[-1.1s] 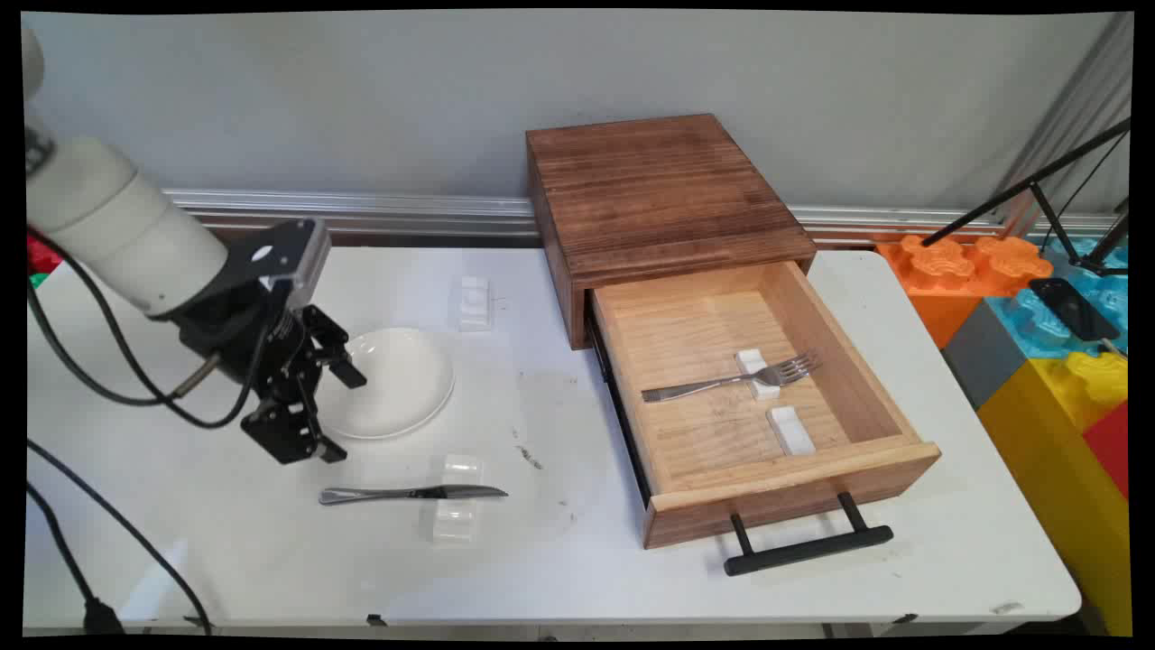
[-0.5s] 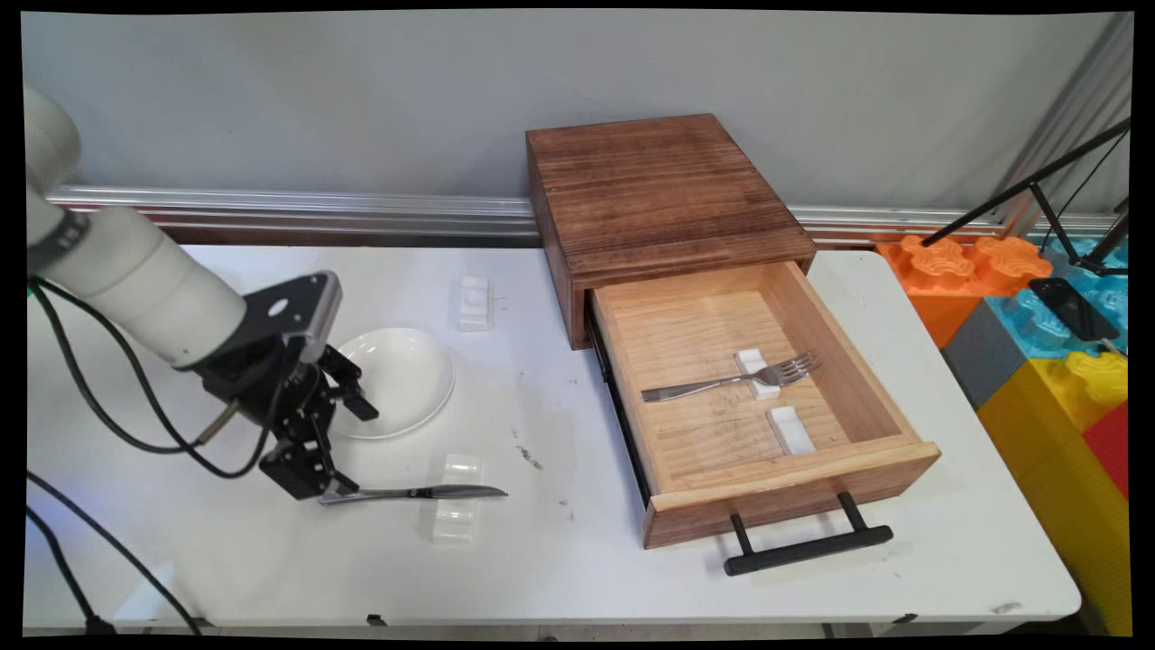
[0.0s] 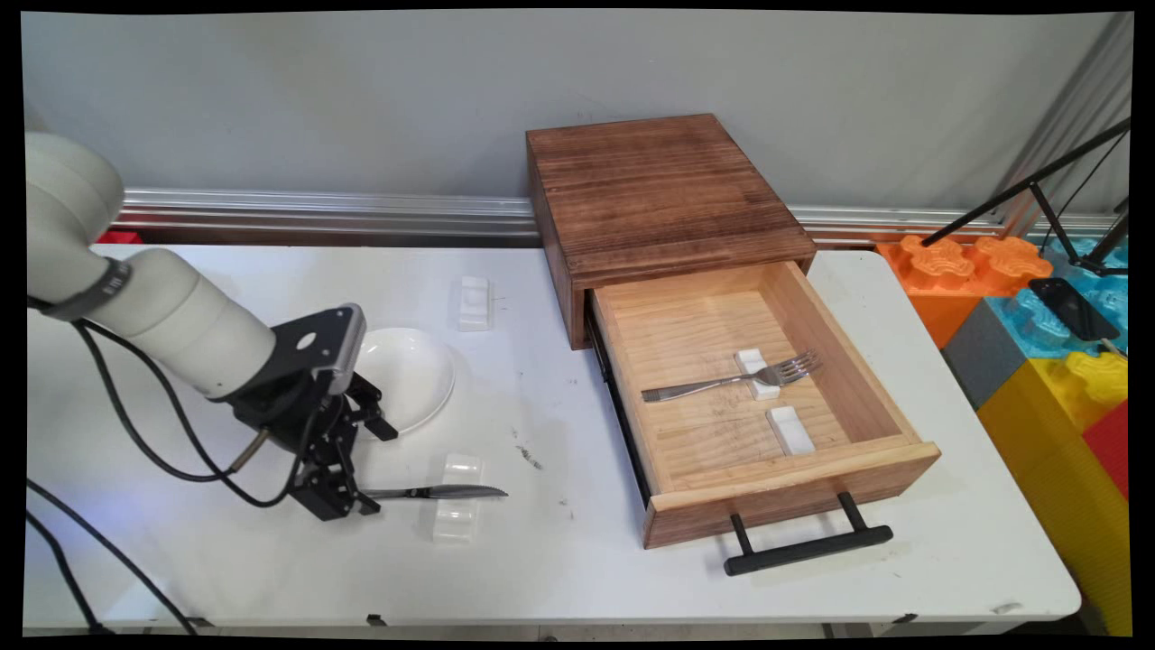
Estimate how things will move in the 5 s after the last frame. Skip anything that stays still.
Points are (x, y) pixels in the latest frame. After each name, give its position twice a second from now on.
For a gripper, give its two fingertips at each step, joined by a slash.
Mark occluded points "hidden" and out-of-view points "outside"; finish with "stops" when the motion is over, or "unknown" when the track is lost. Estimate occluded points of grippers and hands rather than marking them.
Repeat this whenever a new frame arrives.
silver table knife: (413, 493) (413, 493) (413, 493) (414, 492) (415, 486) (415, 471) (425, 444) (460, 413) (533, 386) (618, 372) (699, 370)
black robot gripper: (375, 509)/(393, 435) (391, 521)/(405, 447) (399, 524)/(412, 451) (408, 517)/(416, 461) (415, 495)/(419, 482) (412, 480)/(416, 467) (423, 454)/(425, 441) (460, 425)/(459, 410) (533, 399)/(530, 384) (618, 388)/(613, 372) (698, 385)/(692, 370)

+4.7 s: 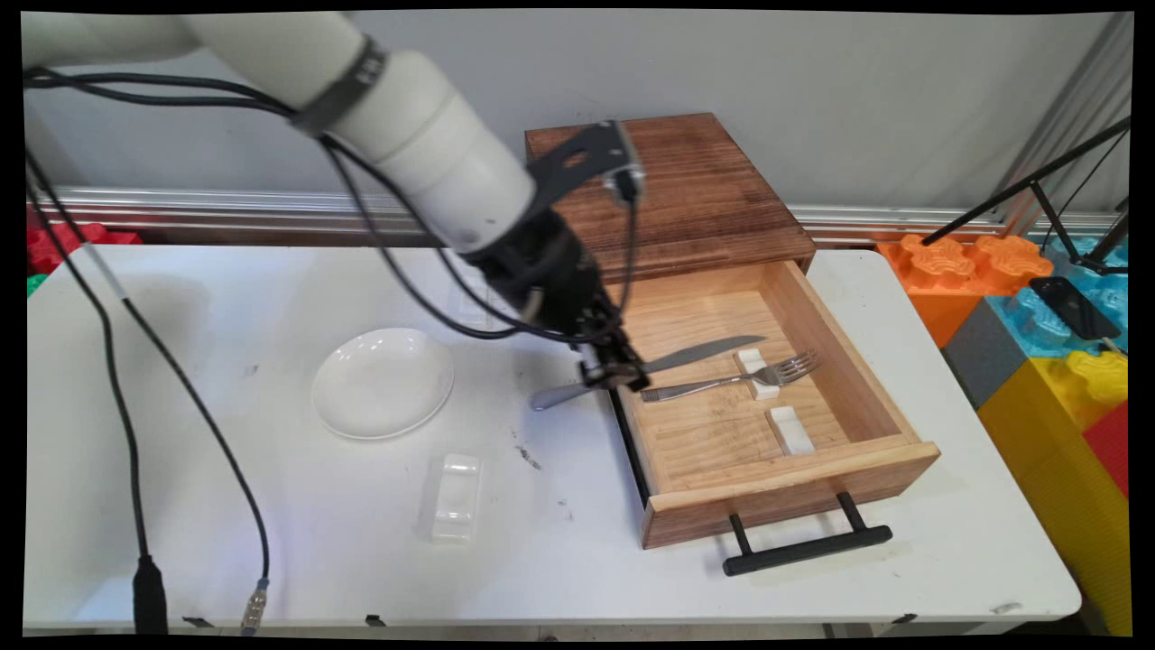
silver table knife: (646, 368) (725, 371) (762, 382) (779, 396) (783, 409) (781, 416) (779, 423) (773, 423) (767, 421) (761, 419) (758, 420)
black robot gripper: (646, 385)/(641, 368) (723, 386)/(718, 371) (761, 396)/(755, 382) (779, 410)/(773, 396) (784, 421)/(779, 407) (782, 428)/(776, 416) (779, 435)/(775, 421) (773, 434)/(770, 421) (767, 431)/(764, 418) (761, 428)/(758, 415) (758, 431)/(753, 417)

